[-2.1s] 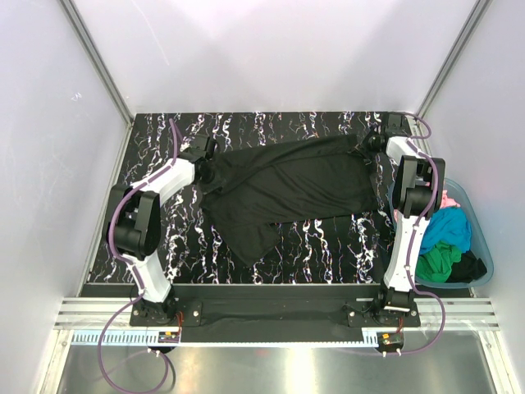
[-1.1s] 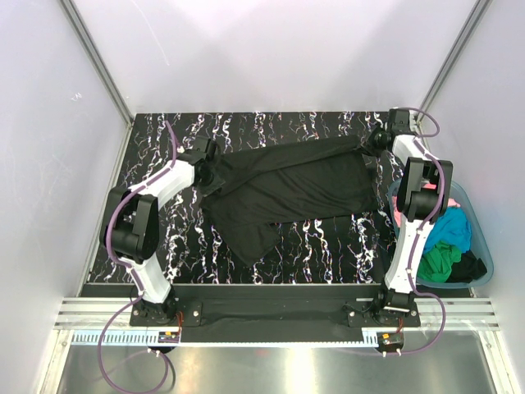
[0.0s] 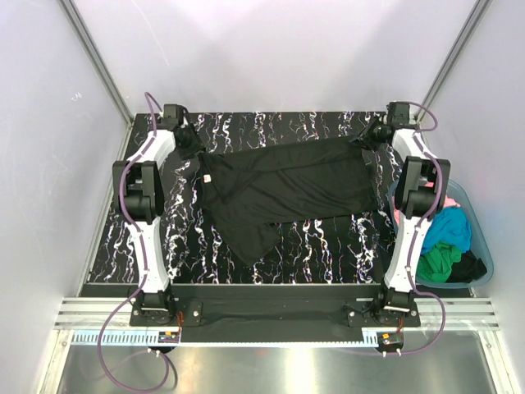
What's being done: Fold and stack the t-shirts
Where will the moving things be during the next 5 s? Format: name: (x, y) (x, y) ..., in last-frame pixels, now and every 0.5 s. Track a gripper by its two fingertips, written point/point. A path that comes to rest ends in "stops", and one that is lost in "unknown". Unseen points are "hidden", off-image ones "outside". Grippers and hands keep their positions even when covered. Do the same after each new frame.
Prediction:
left gripper: (201, 155)/(204, 152) (198, 154)/(202, 151) (197, 154)/(200, 150) (196, 154)/(200, 150) (223, 155)/(233, 151) (224, 165)/(235, 163) (231, 172)/(241, 169) (236, 175)/(245, 173) (243, 178)/(250, 176) (251, 180)/(256, 178) (255, 180)/(259, 178)
right gripper: (352, 140)/(359, 148) (344, 143)/(351, 149) (346, 138)/(353, 144) (304, 133)/(318, 140) (289, 158)/(302, 161) (299, 148)/(316, 153) (303, 152)/(320, 156) (304, 154)/(321, 158) (304, 156)/(321, 160) (304, 160)/(322, 164) (305, 162)/(323, 166)

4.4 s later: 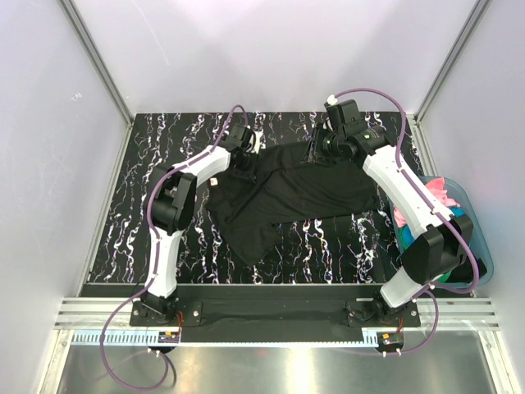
left gripper: (250, 180)/(255, 178) (254, 180)/(258, 178) (258, 180)/(262, 179) (260, 181)/(266, 178) (206, 159)/(215, 157) (201, 159)/(206, 156) (203, 158)/(208, 154) (203, 158)/(207, 154) (202, 159)/(206, 155) (200, 160)/(205, 157) (198, 161)/(203, 158)
right gripper: (304, 160)/(322, 164) (305, 161)/(323, 165) (305, 163)/(323, 167) (305, 164)/(323, 168) (309, 162)/(326, 166) (327, 148)/(338, 153) (334, 142)/(343, 151) (336, 140)/(346, 150) stops

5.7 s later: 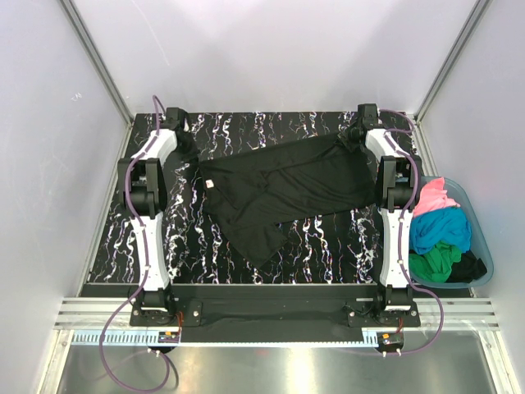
left gripper: (194, 163)/(199, 159) (193, 155)/(196, 152) (183, 153)/(197, 146) (204, 183)/(221, 173) (207, 193)/(228, 183) (211, 197)/(231, 186) (212, 198)/(233, 187) (212, 196)/(233, 184) (213, 194)/(232, 182) (213, 194)/(233, 181) (213, 199)/(232, 187)
right gripper: (338, 137)/(347, 148) (338, 137)/(348, 149) (337, 129)/(350, 143) (341, 131)/(356, 150) (340, 143)/(355, 161) stops

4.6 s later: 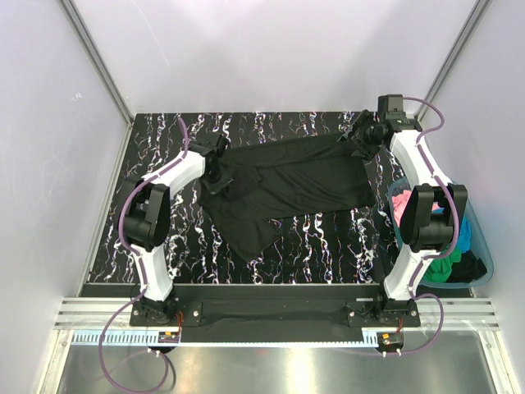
black t-shirt: (280, 185) (280, 187) (280, 187) (280, 187) (279, 187) (279, 188) (279, 188) (273, 183) (269, 180) stops
left gripper: (213, 194)/(233, 181) (212, 200)/(231, 188) (199, 178)/(214, 169) (194, 171)/(208, 160) (196, 172)/(208, 162) (198, 173)/(208, 164) (199, 174)/(208, 167) (195, 160)/(202, 154) (187, 154)/(196, 147) (173, 164)/(190, 152) (185, 227)/(206, 215)
right gripper: (340, 139)/(356, 157) (338, 142)/(354, 158) (341, 148)/(354, 156) (340, 146)/(350, 154) (343, 146)/(352, 153) (347, 146)/(355, 153) (350, 145)/(358, 153) (349, 145)/(357, 154) (351, 148)/(359, 157) (359, 155)/(369, 165) (355, 193)/(365, 203)

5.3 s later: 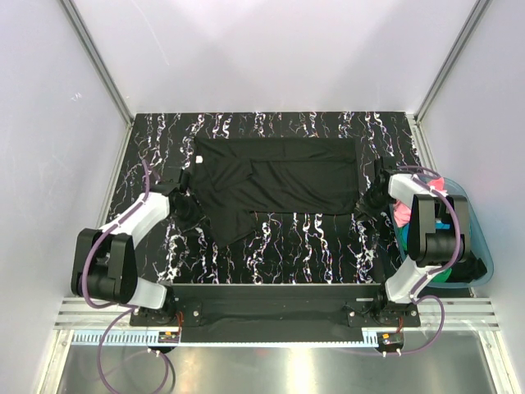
left gripper: (186, 231)/(208, 220) (185, 214)/(206, 201) (196, 239)/(215, 225) (200, 247)/(220, 233) (198, 241)/(218, 226) (195, 239)/(216, 225) (195, 238)/(216, 224) (197, 234)/(215, 221) (198, 229)/(214, 217) (196, 217)/(208, 206) (198, 195)/(206, 187)
right gripper: (354, 209)/(363, 218) (355, 192)/(365, 203) (354, 199)/(362, 212) (354, 204)/(360, 215) (353, 204)/(360, 215) (355, 200)/(363, 213) (354, 205)/(363, 217) (353, 210)/(361, 218) (355, 209)/(361, 216) (356, 204)/(361, 210) (356, 188)/(361, 194)

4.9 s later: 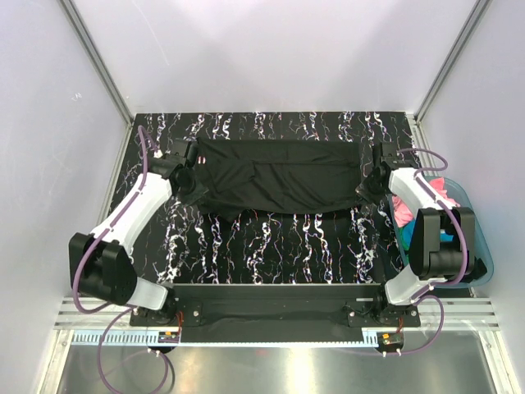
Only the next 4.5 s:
black t-shirt: (276, 176) (275, 171) (276, 168) stops
left gripper: (199, 199)/(208, 191) (197, 168)/(204, 161) (202, 150)/(208, 145) (203, 147)/(208, 143) (206, 145)/(210, 140) (206, 145)/(210, 141) (205, 146)/(210, 142) (201, 146)/(211, 137) (192, 163)/(207, 151) (180, 193)/(198, 182)
right gripper: (356, 191)/(361, 197) (353, 171)/(358, 176) (351, 161)/(356, 166) (353, 158)/(358, 163) (356, 162)/(361, 167) (355, 155)/(360, 161) (354, 154)/(360, 160) (354, 153)/(362, 163) (354, 157)/(364, 169) (354, 168)/(363, 177)

